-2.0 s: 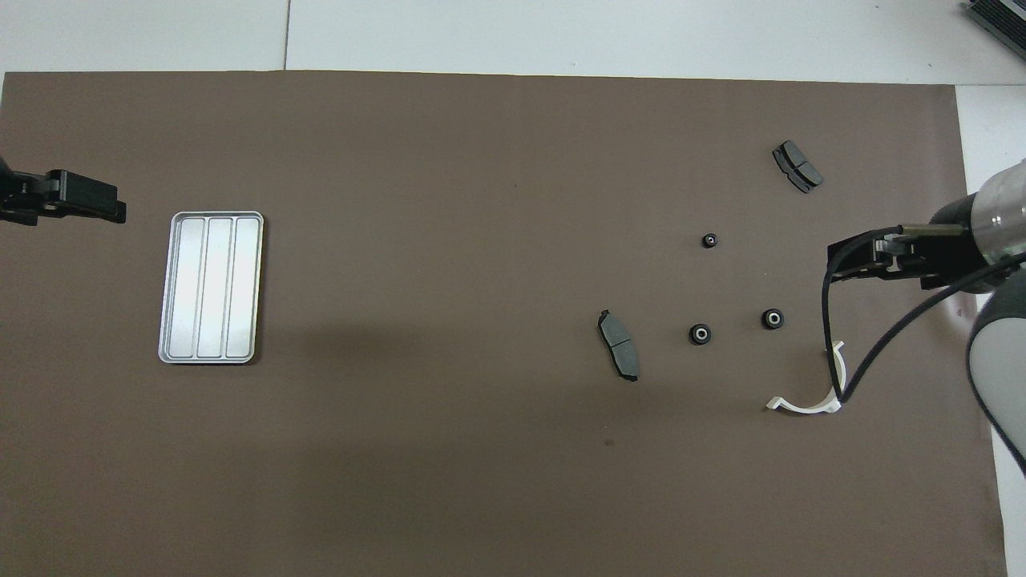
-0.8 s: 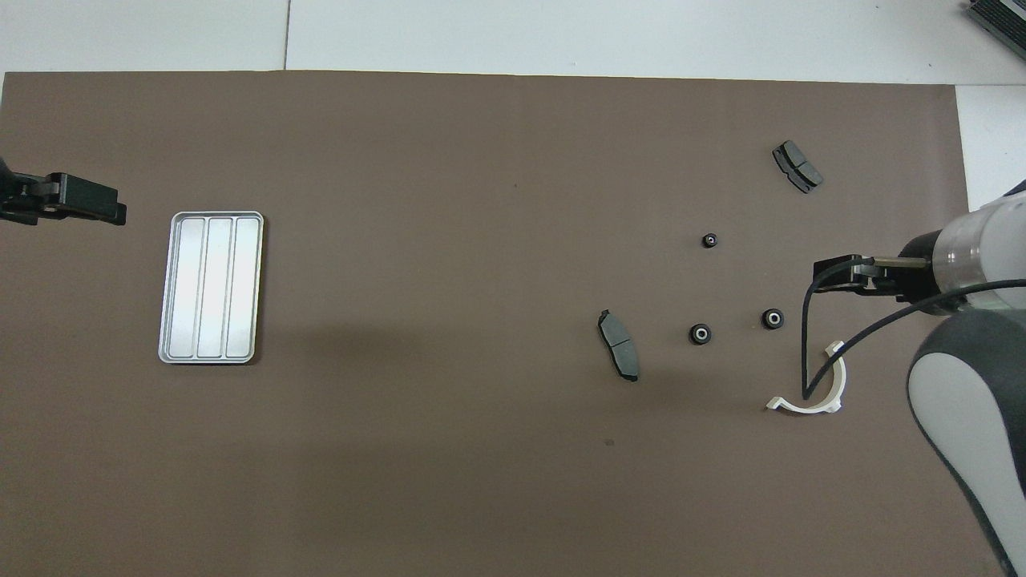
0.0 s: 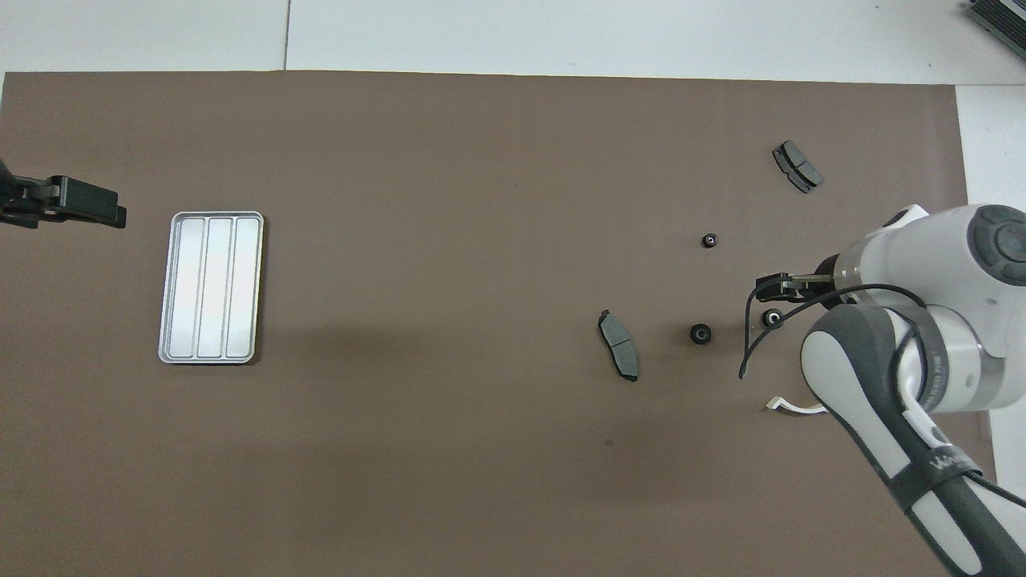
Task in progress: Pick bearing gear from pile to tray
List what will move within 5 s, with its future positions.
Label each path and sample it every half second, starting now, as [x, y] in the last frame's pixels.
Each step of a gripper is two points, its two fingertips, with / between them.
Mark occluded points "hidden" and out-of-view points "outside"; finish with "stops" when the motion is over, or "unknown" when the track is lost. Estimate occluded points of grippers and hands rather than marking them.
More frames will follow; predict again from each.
robot's left gripper: [110, 215]/[25, 216] [109, 217]/[24, 218] [110, 217]/[25, 218] [116, 218]/[31, 218] [116, 219]/[32, 219] [117, 222]/[34, 223] [115, 221]/[32, 222] [112, 227]/[30, 229] [116, 236]/[34, 238] [116, 241]/[35, 243] [187, 241]/[108, 244]
robot's right gripper: [825, 296]/[764, 293] [807, 302]/[751, 301] [797, 315]/[752, 314] [782, 314]/[762, 314] [742, 289]/[721, 290] [637, 287]/[615, 286] [548, 277]/[526, 275] [488, 285]/[468, 282] [480, 298]/[460, 295] [497, 296]/[450, 290] [587, 265]/[532, 255]

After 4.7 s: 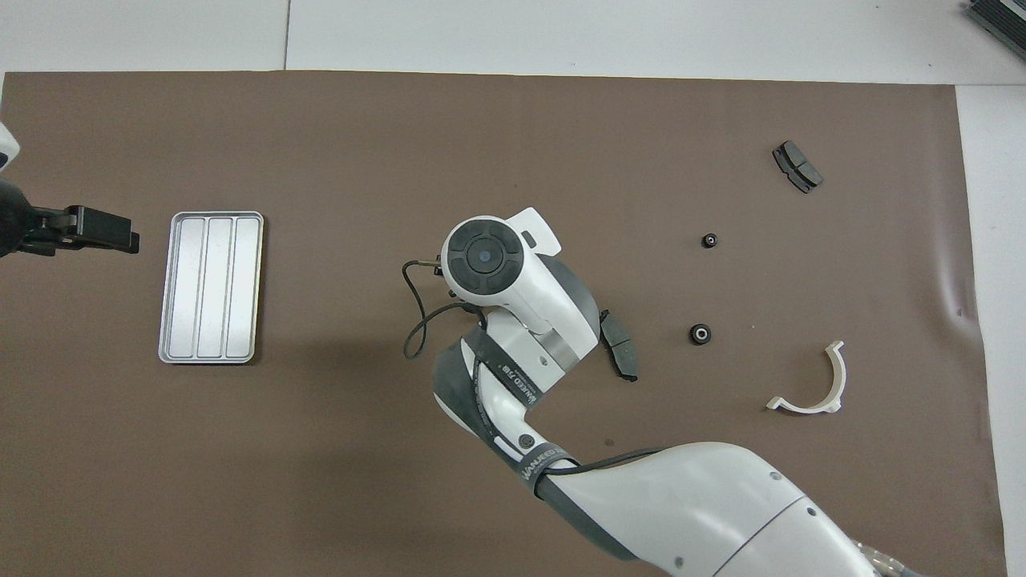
black bearing gear: hidden [470, 301] [470, 301] hidden hidden hidden hidden hidden [287, 247] [182, 257] [204, 285]
robot's left gripper: [124, 240]/[43, 244] [272, 240]/[196, 248] [407, 254]/[339, 268] [491, 287]/[434, 297] [494, 281]/[439, 290] [489, 289]/[441, 295] [475, 291]/[455, 293] [465, 287]/[443, 290] [274, 221]/[250, 224] [190, 249]/[167, 251] [215, 268]/[172, 270]
robot's right gripper: [517, 280]/[467, 272] [650, 274]/[593, 266] [703, 299]/[648, 296] [729, 321]/[679, 322] [720, 331]/[676, 332] [717, 329]/[682, 329] [709, 328]/[688, 328] [696, 299]/[675, 299] [625, 287]/[603, 286] [517, 291]/[496, 288] [488, 284]/[468, 281]

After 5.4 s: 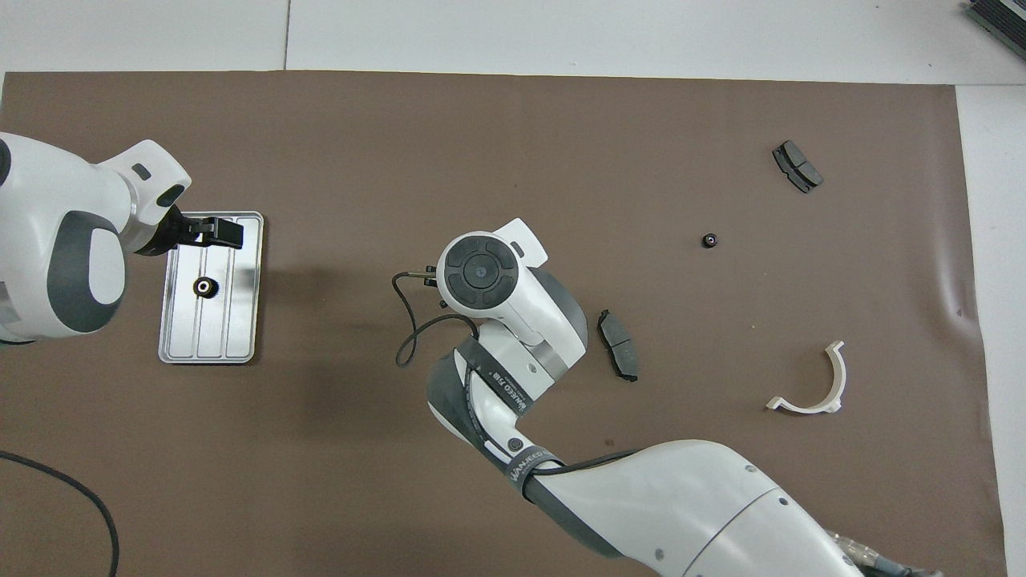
black bearing gear: hidden [473, 288] [473, 288] [473, 288] hidden hidden hidden hidden [228, 250] [231, 286] [233, 290]
robot's left gripper: [233, 236]/[173, 237] [332, 218]/[270, 227] [450, 230]/[390, 238] [491, 258]/[435, 261] [492, 279]/[445, 280] [488, 286]/[457, 286] [481, 286]/[460, 286] [407, 239]/[386, 241] [237, 244]/[214, 244] [229, 285]/[205, 284] [245, 265]/[186, 263]
robot's right gripper: [491, 286]/[461, 282] [528, 275]/[474, 265] [653, 243]/[596, 236] [741, 220]/[690, 220] [724, 228]/[683, 228] [720, 235]/[689, 235] [715, 238]/[701, 238] [700, 224]/[687, 223] [599, 230]/[585, 228] [508, 267]/[494, 266] [511, 268]/[481, 265]

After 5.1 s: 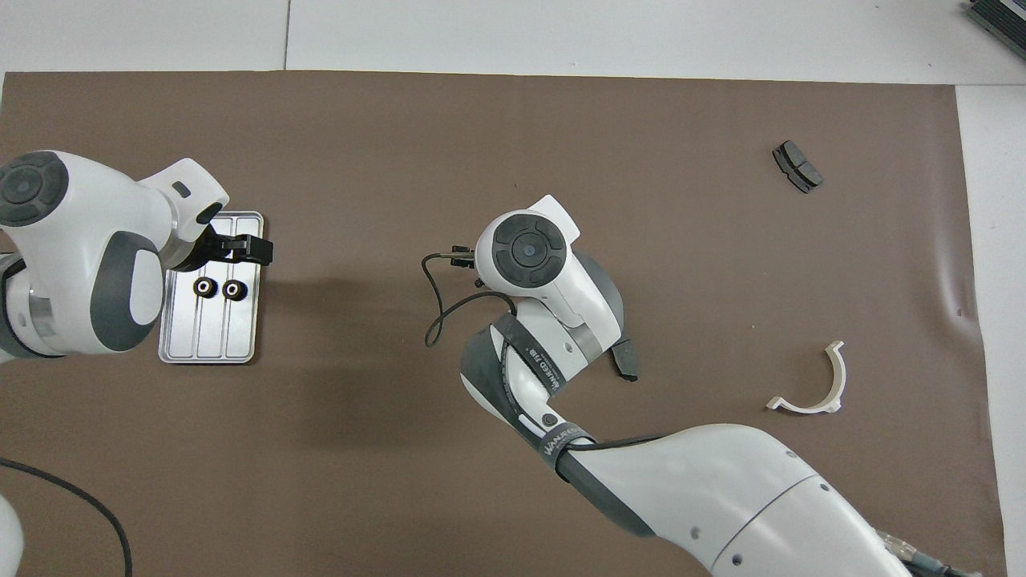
small black bearing gear: hidden [492, 272] hidden hidden hidden hidden hidden [366, 213] [246, 258] [204, 319] [184, 340]
robot's left gripper: [259, 254]/[198, 255] [400, 241]/[338, 249] [496, 251]/[439, 253] [500, 254]/[453, 256] [510, 269]/[466, 268] [500, 266]/[483, 266] [492, 266]/[478, 266] [381, 208]/[365, 211] [235, 258]/[219, 258] [207, 317]/[192, 315] [205, 315]/[162, 310]
robot's right gripper: [519, 264]/[480, 260] [625, 213]/[569, 195] [745, 206]/[681, 189] [884, 225]/[803, 213] [942, 253]/[850, 246] [935, 273]/[846, 268] [931, 276]/[843, 270] [928, 279]/[840, 271] [922, 284]/[835, 275] stops

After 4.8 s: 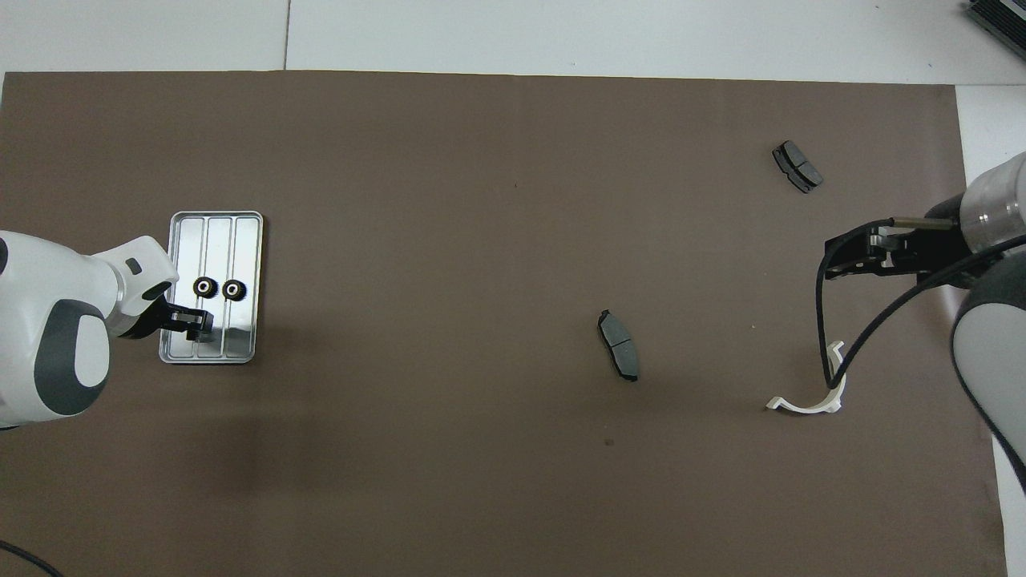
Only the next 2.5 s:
small black bearing gear: [192, 335] [169, 348] stops
robot's left gripper: [201, 322]/[176, 319] [190, 276]/[126, 270] [117, 249]/[32, 244] [71, 253]/outside [89, 259]/outside [81, 268]/outside

